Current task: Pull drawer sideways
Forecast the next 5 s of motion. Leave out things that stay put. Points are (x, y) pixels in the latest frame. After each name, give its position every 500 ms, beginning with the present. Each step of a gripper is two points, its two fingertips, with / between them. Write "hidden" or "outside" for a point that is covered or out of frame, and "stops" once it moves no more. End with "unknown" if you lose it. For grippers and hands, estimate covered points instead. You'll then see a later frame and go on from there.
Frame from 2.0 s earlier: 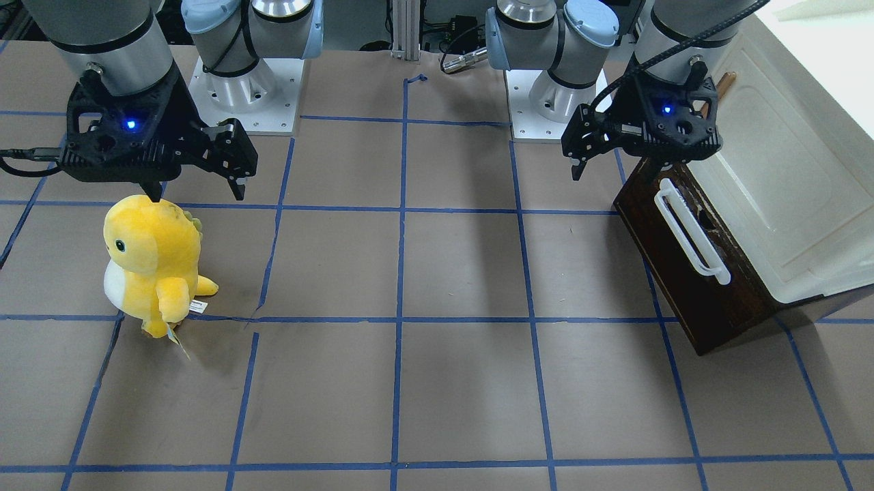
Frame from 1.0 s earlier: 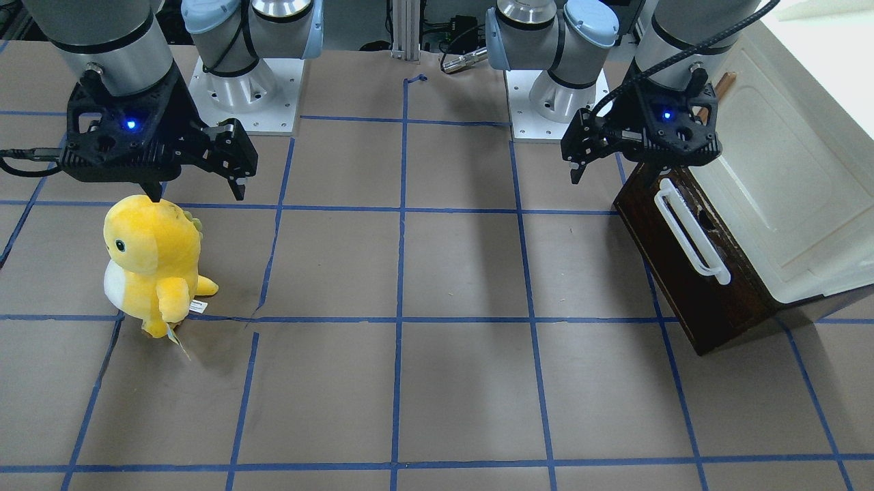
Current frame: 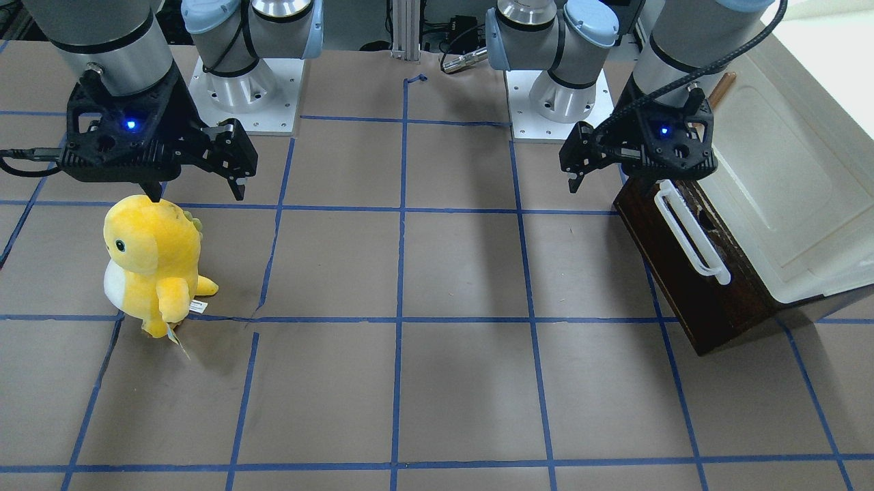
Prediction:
robot's left gripper: (636, 192)/(574, 190) (626, 204)/(568, 205) (644, 222)/(587, 232) (658, 232)/(606, 253) (677, 240)/(629, 267) (682, 244)/(635, 272) (688, 242)/(643, 269) (687, 240)/(646, 266) (692, 238)/(654, 262) (693, 238)/(658, 261) (689, 238)/(661, 257)

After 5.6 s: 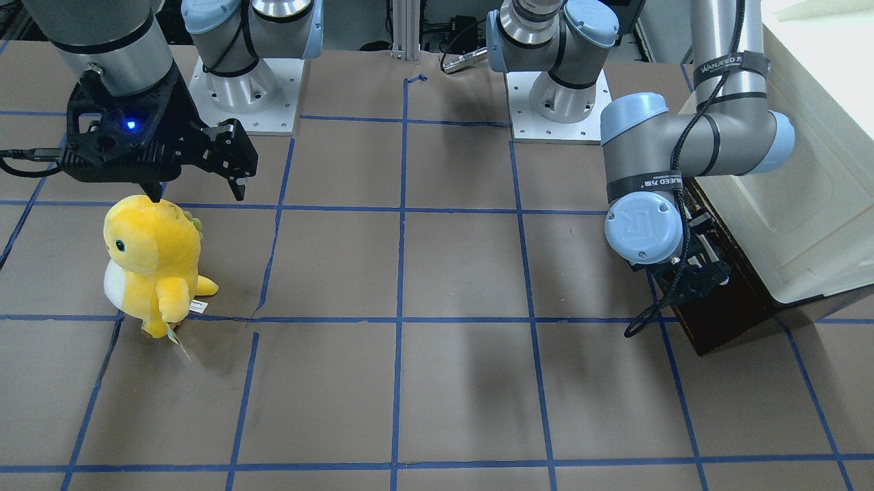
dark wooden drawer with white handle: (746, 237) (746, 237) (746, 237) (744, 238) (742, 238) (740, 239) (732, 240) (723, 242) (714, 244) (704, 246) (696, 248)
robot's left gripper: (686, 237)/(666, 249) (687, 235)/(669, 246) (686, 236)/(674, 243) (684, 236)/(676, 241) (679, 239)/(672, 244) (676, 240)/(668, 245) (670, 242)/(662, 247) (661, 244)/(653, 249) (649, 246)/(642, 250) (639, 250)/(632, 254) (628, 251)/(621, 255)

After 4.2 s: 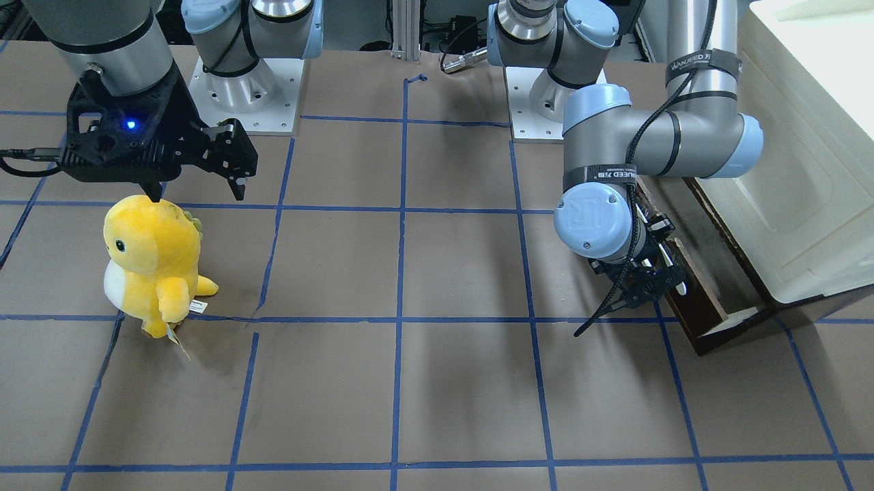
dark wooden drawer with white handle: (709, 245) (701, 247) (693, 248) (689, 250) (684, 251) (677, 252) stops
robot's left gripper: (644, 248)/(637, 253) (635, 250)/(628, 255) (626, 251)/(619, 255) (620, 253)/(613, 256) (615, 255)/(608, 259) (607, 258)/(600, 261) (599, 258)/(593, 262) (610, 250)/(576, 269) (588, 239)/(538, 265) (567, 236)/(506, 244) (609, 215)/(544, 216)

